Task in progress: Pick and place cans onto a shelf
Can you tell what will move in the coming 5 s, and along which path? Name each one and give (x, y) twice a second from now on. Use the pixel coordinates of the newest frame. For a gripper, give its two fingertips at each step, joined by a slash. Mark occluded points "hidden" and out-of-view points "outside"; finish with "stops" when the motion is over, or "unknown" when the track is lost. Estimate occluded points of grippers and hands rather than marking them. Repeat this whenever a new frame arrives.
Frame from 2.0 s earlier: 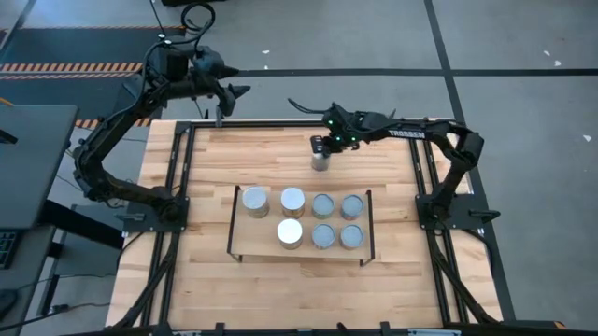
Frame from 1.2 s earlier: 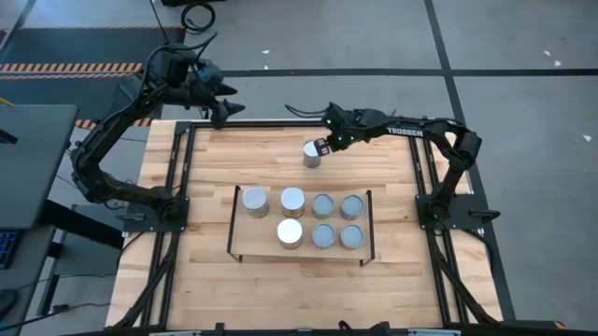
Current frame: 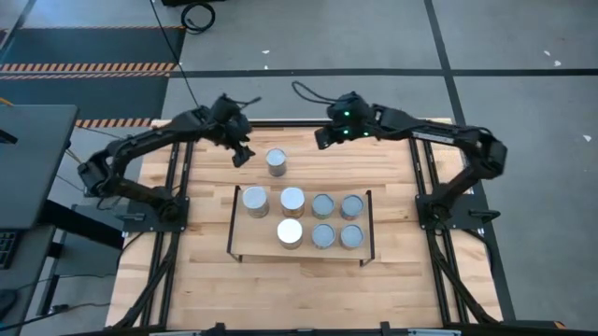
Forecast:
tall can with silver lid: (277, 162) (277, 162) (279, 164) (288, 171) (292, 170) (291, 145) (281, 145) (248, 222) (237, 260) (249, 253) (248, 248)
robot's left gripper: (251, 141)/(256, 154) (266, 151)/(268, 166) (273, 154)/(277, 171) (285, 160)/(289, 177) (291, 159)/(295, 175) (289, 134)/(291, 150) (280, 131)/(277, 149) (254, 206)/(235, 226) (246, 250)/(223, 266) (258, 246)/(237, 258) (258, 244)/(236, 253)
robot's right gripper: (315, 136)/(315, 136) (330, 132)/(330, 132) (330, 134)/(330, 134) (329, 136)/(329, 136) (329, 137)/(329, 137) (328, 141)/(328, 141) (337, 144)/(338, 144) (330, 149)/(330, 148) (326, 159)/(326, 159) (317, 168)/(317, 168) (317, 168)/(317, 168)

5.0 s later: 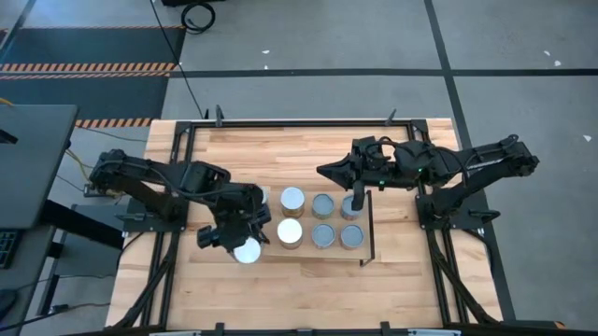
robot's left gripper: (258, 244)/(236, 253) (258, 238)/(236, 245) (264, 235)/(243, 242) (263, 234)/(242, 243) (264, 231)/(241, 241) (261, 233)/(239, 242) (263, 232)/(239, 242) (257, 215)/(235, 230) (244, 227)/(239, 235) (246, 243)/(245, 243) (253, 245)/(253, 246)
robot's right gripper: (317, 168)/(317, 168) (317, 160)/(317, 158) (317, 156)/(317, 153) (316, 155)/(317, 152) (316, 154)/(317, 151) (316, 154)/(317, 151) (316, 154)/(317, 151) (316, 154)/(317, 151) (319, 151)/(319, 149) (322, 177)/(322, 177) (327, 201)/(327, 200)

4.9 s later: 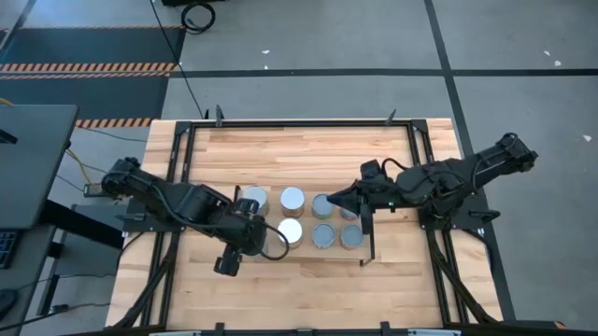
tall can with silver lid: (253, 245) (253, 244) (255, 237) stops
robot's left gripper: (253, 245)/(253, 245) (252, 244)/(252, 244) (251, 232)/(251, 232) (250, 228)/(250, 228) (245, 235)/(245, 235) (248, 232)/(248, 232) (248, 236)/(247, 237) (247, 234)/(247, 234) stops
robot's right gripper: (327, 198)/(327, 198) (328, 206)/(328, 205) (329, 209)/(329, 208) stops

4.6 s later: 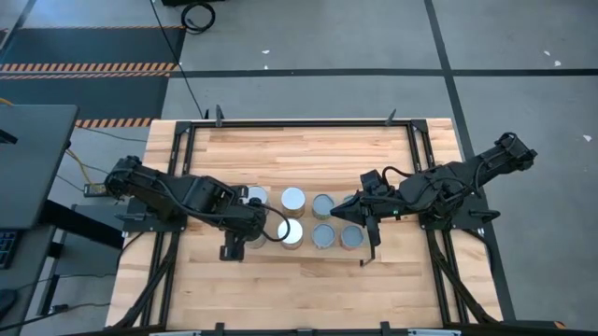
robot's left gripper: (247, 230)/(247, 230) (248, 229)/(248, 230) (267, 223)/(267, 223) (238, 154)/(238, 154) (217, 158)/(217, 158) (217, 166)/(217, 166) (226, 188)/(226, 189) (226, 198)/(226, 199) (232, 189)/(231, 190) (230, 195)/(229, 196) (229, 197)/(229, 198)
robot's right gripper: (330, 213)/(330, 212) (330, 213)/(330, 212) (346, 208)/(346, 208) (364, 192)/(364, 191) (369, 171)/(369, 169) (383, 183)/(382, 181) (380, 192)/(379, 191) (372, 196)/(372, 194) stops

